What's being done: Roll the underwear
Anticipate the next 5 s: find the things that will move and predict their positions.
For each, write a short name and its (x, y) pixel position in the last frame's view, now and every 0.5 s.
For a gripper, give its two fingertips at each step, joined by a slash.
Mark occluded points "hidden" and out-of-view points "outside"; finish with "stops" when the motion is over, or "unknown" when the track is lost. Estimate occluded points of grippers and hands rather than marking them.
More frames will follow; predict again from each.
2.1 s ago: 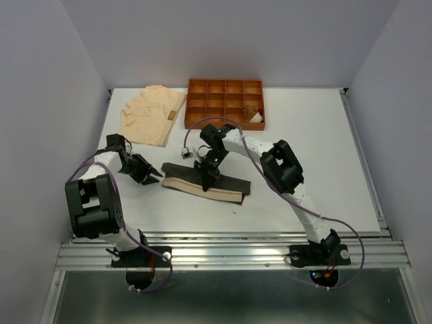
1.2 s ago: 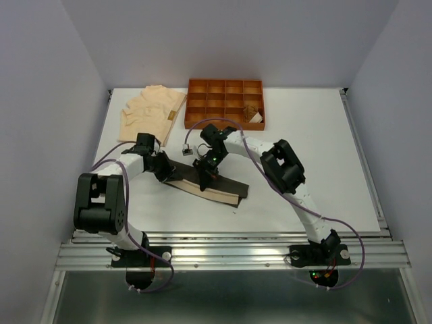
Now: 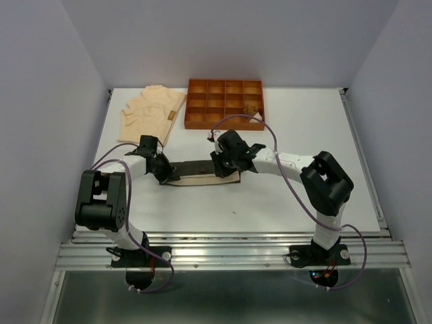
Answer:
dark underwear with beige waistband: (202, 173) (203, 174) (204, 175) (207, 176) (214, 177) (211, 178) (205, 179) (204, 180) (212, 186) stops
robot's left gripper: (179, 178)/(179, 178) (178, 178)/(178, 178) (176, 182)/(176, 182) (182, 190)/(182, 190) (199, 208)/(199, 208) (188, 177)/(199, 169) (181, 176)/(193, 169) (190, 188)/(199, 182) (199, 202)/(209, 196) (179, 187)/(190, 178) (170, 193)/(181, 183)
robot's right gripper: (215, 174)/(217, 173) (222, 175)/(223, 174) (229, 174)/(230, 174) (232, 171)/(234, 170) (231, 164)/(233, 163) (217, 150)/(230, 143) (224, 176)/(242, 171) (222, 169)/(239, 162) (218, 168)/(231, 154) (202, 217)/(211, 195) (208, 228)/(217, 207)

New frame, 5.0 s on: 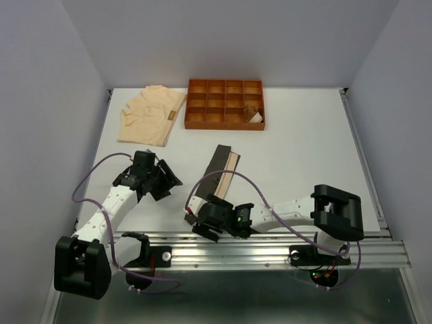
dark underwear with beige waistband: (213, 184) (213, 184) (213, 184) (213, 184) (214, 180) (216, 175) (219, 171) (220, 169) stops
robot's left gripper: (170, 192)/(181, 183) (170, 195)/(180, 186) (169, 197)/(180, 188) (169, 189)/(180, 181) (171, 186)/(182, 179) (176, 187)/(186, 181) (182, 190)/(191, 184) (196, 195)/(197, 195) (198, 203)/(198, 203) (207, 183)/(207, 183) (208, 185)/(208, 185)
robot's right gripper: (208, 228)/(217, 208) (205, 224)/(211, 210) (206, 218)/(207, 215) (206, 217)/(206, 217) (208, 210)/(208, 210) (212, 201)/(212, 201) (218, 196)/(218, 196) (218, 195)/(218, 195) (218, 195)/(218, 195) (219, 196)/(219, 196) (218, 192)/(218, 192)

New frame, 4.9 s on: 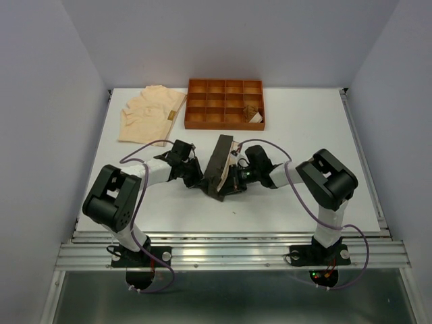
dark underwear with beige waistband: (220, 167) (216, 161) (215, 159) (213, 157) (213, 156) (212, 155) (212, 155) (213, 155) (214, 155) (213, 166) (212, 178)
robot's left gripper: (209, 185)/(209, 185) (202, 184)/(202, 184) (202, 171)/(202, 171) (202, 171)/(202, 171) (205, 168)/(205, 168) (202, 167)/(202, 167) (202, 166)/(202, 166) (202, 168)/(202, 168) (205, 169)/(205, 169) (201, 161)/(202, 160) (192, 172)/(195, 171)
robot's right gripper: (218, 194)/(218, 194) (219, 186)/(219, 186) (218, 181)/(218, 181) (216, 175)/(216, 175) (217, 173)/(217, 173) (216, 170)/(222, 167) (209, 179)/(216, 169) (210, 185)/(215, 173) (213, 180)/(215, 175) (214, 192)/(215, 192) (214, 203)/(214, 203)

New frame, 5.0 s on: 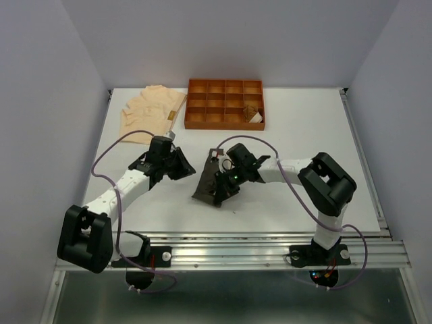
dark underwear with beige waistband: (212, 178) (219, 173) (222, 170) (222, 167) (224, 165) (224, 165) (222, 168) (219, 174) stops
robot's left gripper: (192, 172)/(195, 171) (197, 187)/(202, 185) (201, 185)/(207, 182) (202, 184)/(208, 181) (207, 180)/(212, 178) (209, 175)/(209, 175) (205, 180)/(205, 180) (201, 190)/(201, 190) (199, 194)/(199, 194) stops
robot's right gripper: (214, 203)/(214, 203) (219, 198)/(219, 198) (220, 193)/(220, 193) (220, 190)/(220, 191) (219, 190)/(220, 190) (219, 181)/(225, 183) (211, 186)/(219, 177) (207, 205)/(212, 192) (205, 214)/(207, 200) (207, 211)/(210, 198) (207, 201)/(207, 201)

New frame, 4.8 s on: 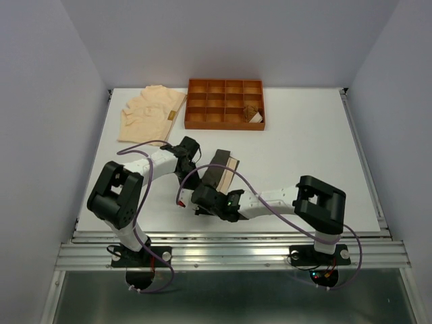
dark underwear with beige waistband: (217, 176) (217, 176) (214, 183) (222, 183) (228, 189) (228, 189) (232, 190) (219, 193) stops
robot's left gripper: (200, 195)/(200, 195) (194, 186)/(200, 183) (181, 187)/(186, 183) (185, 189)/(191, 186) (200, 189)/(207, 185) (208, 193)/(216, 189) (214, 189)/(214, 189) (197, 197)/(197, 197) (195, 198)/(195, 198) (194, 204)/(194, 204) (195, 205)/(195, 205)
robot's right gripper: (208, 201)/(208, 201) (205, 201)/(205, 201) (206, 203)/(206, 203) (214, 195)/(214, 195) (221, 198)/(221, 198) (221, 198)/(221, 198) (219, 196)/(221, 197) (208, 206)/(214, 197) (199, 213)/(206, 197) (198, 219)/(205, 203) (203, 216)/(203, 216)

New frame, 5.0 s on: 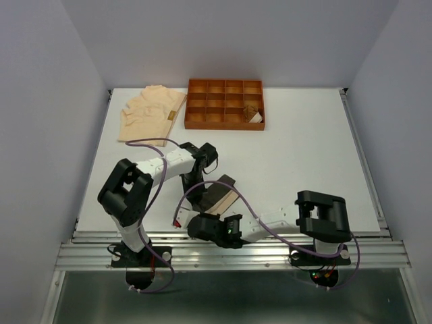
dark underwear with beige waistband: (216, 195) (216, 194) (221, 193) (223, 192) (224, 192) (214, 187) (208, 188) (204, 192) (202, 193) stops
robot's left gripper: (195, 205)/(195, 205) (192, 198)/(199, 196) (187, 182)/(194, 179) (200, 196)/(210, 192) (211, 195)/(212, 195) (199, 191)/(199, 191) (185, 198)/(185, 198) (184, 201)/(184, 201) (185, 202)/(185, 202) (181, 189)/(187, 187) (170, 166)/(176, 163)
robot's right gripper: (203, 216)/(203, 216) (208, 211)/(209, 210) (216, 206)/(217, 205) (217, 206)/(218, 206) (217, 206)/(218, 206) (215, 202)/(222, 192) (200, 218)/(207, 201) (184, 221)/(190, 204) (190, 217)/(194, 205) (194, 210)/(194, 210) (199, 204)/(199, 204)

